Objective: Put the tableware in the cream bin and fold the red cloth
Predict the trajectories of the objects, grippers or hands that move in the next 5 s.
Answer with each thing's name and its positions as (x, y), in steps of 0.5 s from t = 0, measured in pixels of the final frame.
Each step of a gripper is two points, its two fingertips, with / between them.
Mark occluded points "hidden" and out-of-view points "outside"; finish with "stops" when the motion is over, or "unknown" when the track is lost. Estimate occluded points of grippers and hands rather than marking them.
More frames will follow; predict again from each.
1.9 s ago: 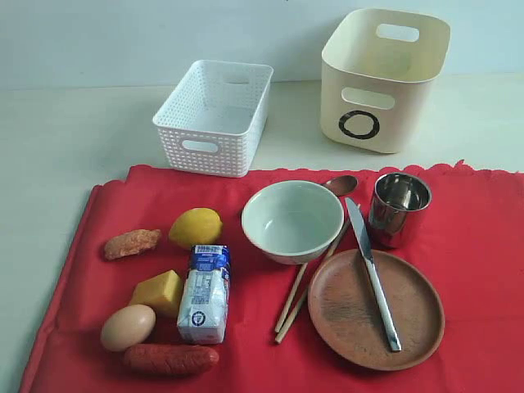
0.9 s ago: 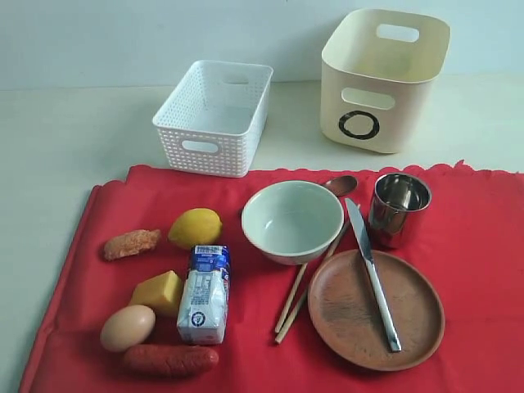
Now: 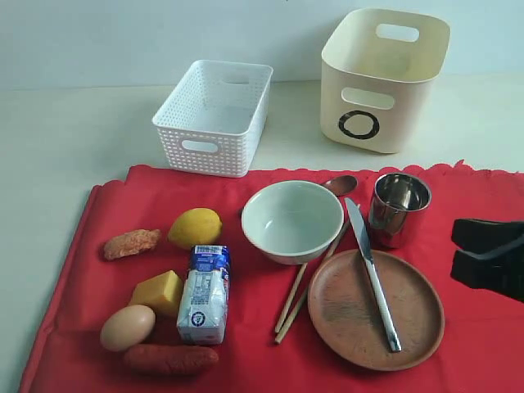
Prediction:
yellow lemon: (196, 228) (196, 228) (196, 228) hidden hidden hidden hidden (182, 49) hidden hidden (223, 108)
robot's right gripper: (455, 229)/(455, 229) (308, 187)/(312, 186) (205, 191)/(244, 167) (170, 249)/(206, 202) (173, 250)/(205, 200) (176, 245)/(200, 207) (165, 221)/(191, 184) (167, 57)/(209, 33) (173, 87)/(210, 70) (196, 102)/(232, 89) (196, 104)/(232, 91)

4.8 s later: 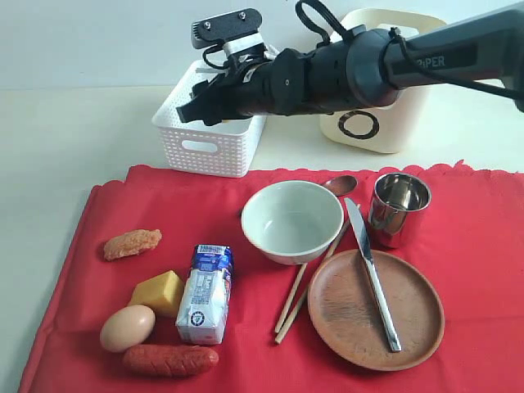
yellow lemon: (223, 108) (222, 113) (219, 135) (219, 140) (219, 140) hidden hidden hidden (215, 142) stops
fried chicken piece: (132, 244) (132, 244) (132, 244) (132, 244) (132, 244) (132, 244) (123, 231) (117, 169) (147, 78) (192, 71) (198, 120)
robot's right gripper: (196, 103)/(232, 90) (195, 104)/(232, 91) (188, 103)/(237, 86) (171, 76)/(230, 57) (109, 197)/(156, 147) (119, 265)/(152, 207) (135, 253)/(146, 231) (109, 202)/(123, 179) (163, 92)/(183, 78) (199, 104)/(218, 93) (197, 121)/(226, 104)

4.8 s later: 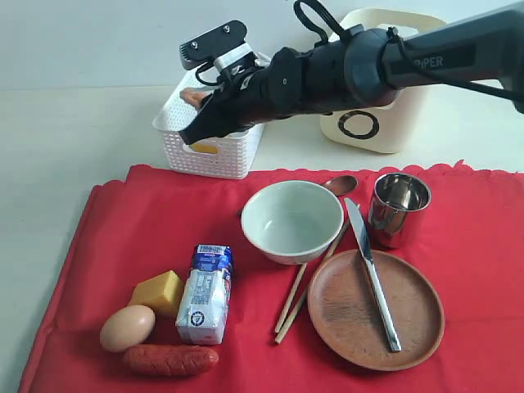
fried chicken piece: (200, 101) (196, 150) (196, 150) hidden hidden hidden hidden (196, 150) stops
red sausage: (170, 359) (170, 359) (170, 359) (170, 359) (170, 359) (166, 356) (191, 367) (197, 370) stops
robot's right gripper: (202, 119)/(222, 107) (195, 127)/(229, 107) (189, 111)/(225, 90) (151, 184)/(173, 142) (108, 313)/(115, 257) (123, 355)/(128, 300) (125, 351)/(129, 308) (78, 291)/(92, 248) (141, 121)/(169, 98) (191, 103)/(218, 86) (202, 115)/(228, 99)

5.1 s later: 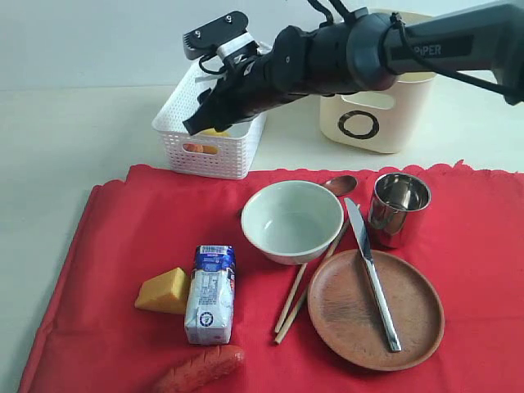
yellow cheese wedge: (165, 292) (165, 292) (165, 292) (165, 292) (165, 292) (164, 294) (163, 296) (139, 298) (125, 135) (187, 102) (205, 113)
robot's right gripper: (202, 117)/(228, 101) (198, 121)/(233, 100) (195, 123)/(232, 101) (172, 170)/(203, 135) (122, 255)/(147, 203) (151, 321)/(166, 266) (174, 319)/(180, 288) (146, 324)/(158, 293) (123, 160)/(146, 137) (193, 96)/(218, 85) (196, 121)/(225, 106)

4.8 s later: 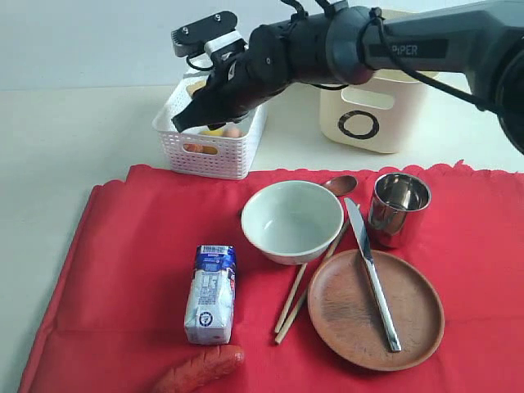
yellow cheese wedge: (207, 103) (202, 127) (204, 125) hidden hidden hidden hidden hidden hidden hidden (204, 125)
red sausage: (197, 370) (197, 370) (197, 370) (197, 370) (197, 370) (197, 370) (184, 357) (171, 344) (167, 290) (179, 177) (191, 90)
robot's right gripper: (199, 117)/(222, 106) (190, 124)/(230, 103) (192, 106)/(237, 85) (173, 163)/(201, 121) (153, 320)/(153, 255) outside/(168, 334) outside/(183, 366) outside/(176, 365) (130, 315)/(126, 280) (137, 149)/(152, 125) (179, 85)/(200, 73)

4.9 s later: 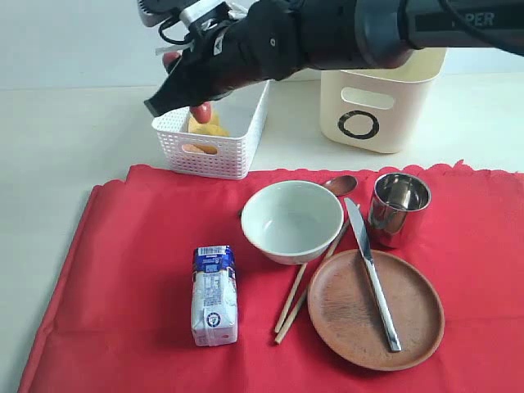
red sausage: (187, 87) (205, 103) (206, 131) (203, 140) (201, 144) (200, 145) hidden hidden hidden (200, 145) (200, 145)
robot's right gripper: (172, 87)/(193, 73) (197, 104)/(217, 93) (194, 109)/(219, 96) (188, 113)/(224, 93) (193, 112)/(230, 91) (208, 122)/(249, 101) (180, 196)/(219, 167) (174, 285)/(218, 243) (178, 293)/(230, 264) (187, 317)/(235, 288) (182, 315)/(218, 293)

